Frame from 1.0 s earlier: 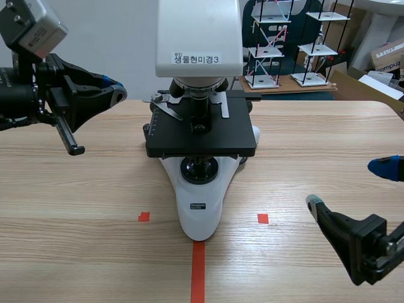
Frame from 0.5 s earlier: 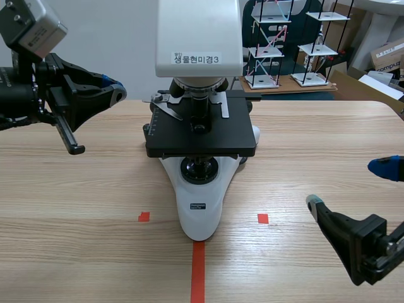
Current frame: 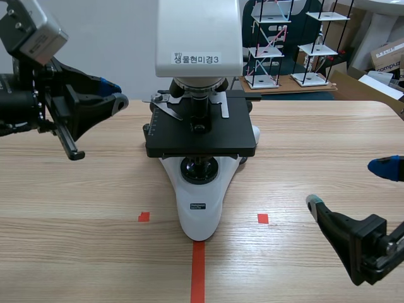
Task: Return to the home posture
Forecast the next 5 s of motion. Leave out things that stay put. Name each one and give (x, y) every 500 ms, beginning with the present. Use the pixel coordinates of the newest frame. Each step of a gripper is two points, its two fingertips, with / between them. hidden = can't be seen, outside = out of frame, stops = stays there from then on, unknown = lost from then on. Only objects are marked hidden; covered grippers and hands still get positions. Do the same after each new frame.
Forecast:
robot's left gripper: (121, 96)/(123, 98) (70, 102)/(88, 121) (3, 118)/(59, 149) outside/(53, 190) outside/(45, 223) outside/(47, 229) outside/(45, 220) stops

